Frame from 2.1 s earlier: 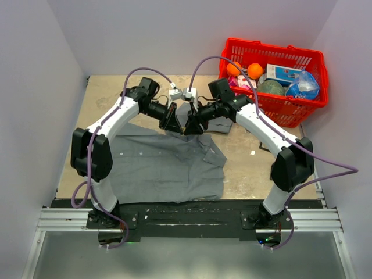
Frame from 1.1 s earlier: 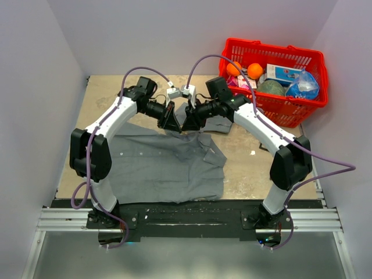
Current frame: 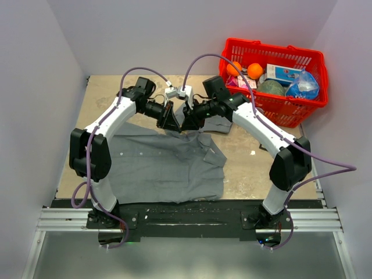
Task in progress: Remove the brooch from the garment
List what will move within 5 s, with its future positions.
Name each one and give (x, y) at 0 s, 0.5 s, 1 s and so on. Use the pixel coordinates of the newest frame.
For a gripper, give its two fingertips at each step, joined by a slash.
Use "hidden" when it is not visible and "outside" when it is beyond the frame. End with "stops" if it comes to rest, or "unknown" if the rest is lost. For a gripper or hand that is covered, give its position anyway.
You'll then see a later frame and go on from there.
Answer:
robot's right gripper: (181, 129)/(182, 126) (180, 129)/(182, 124) (180, 130)/(181, 124) (180, 132)/(181, 125) (180, 131)/(181, 126) (180, 131)/(181, 128) (183, 128)/(184, 126) (181, 130)/(183, 128) (185, 122)/(186, 119) (178, 119)/(180, 117) (177, 120)/(179, 116)

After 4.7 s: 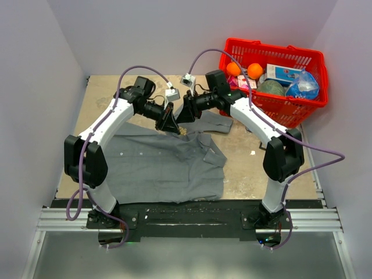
robot's right gripper: (176, 121)/(178, 118) (178, 119)/(179, 115) (179, 121)/(181, 118) (177, 124)/(179, 120) (176, 121)/(178, 118) (177, 119)/(179, 116) (179, 125)/(182, 118) (181, 128)/(183, 122) (181, 129)/(181, 128) stops

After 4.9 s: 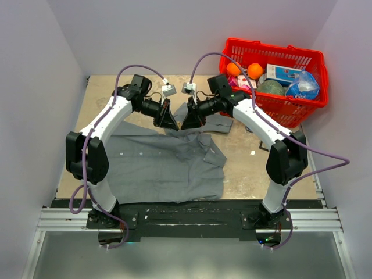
gold brooch: (181, 126) (181, 126) (181, 126) (181, 126) (181, 126) (181, 126) (181, 126) (180, 123) (179, 119) (182, 122) (183, 123)
robot's left gripper: (179, 129)/(179, 129) (178, 129)/(178, 129) (178, 129)/(178, 129) (178, 128)/(178, 128) (178, 129)/(178, 129) (178, 128)/(178, 128) (179, 129)/(179, 129) (180, 125)/(180, 125) (178, 121)/(178, 121) (181, 125)/(181, 125) (181, 126)/(181, 126)
robot's right gripper: (181, 129)/(181, 127) (178, 128)/(179, 123) (176, 127)/(177, 124) (176, 126)/(177, 124) (176, 126)/(177, 124) (177, 126)/(178, 124) (177, 126)/(177, 125) (177, 123)/(177, 122) (174, 118)/(174, 117) (174, 113)/(176, 111) (185, 121)/(187, 119)

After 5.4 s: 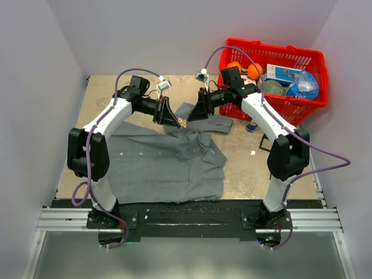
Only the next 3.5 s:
gold brooch: (183, 123) (182, 122) (204, 125) hidden hidden hidden hidden (269, 144)
robot's left gripper: (181, 126)/(181, 126) (181, 125)/(181, 125) (180, 119)/(181, 125) (178, 114)/(182, 122) (176, 115)/(181, 122) stops
robot's right gripper: (188, 120)/(188, 117) (183, 123)/(183, 122) (199, 124)/(199, 124) (260, 144)/(260, 144) (269, 139)/(269, 139) (270, 138)/(270, 138) (267, 149)/(273, 138) (234, 126)/(247, 112)

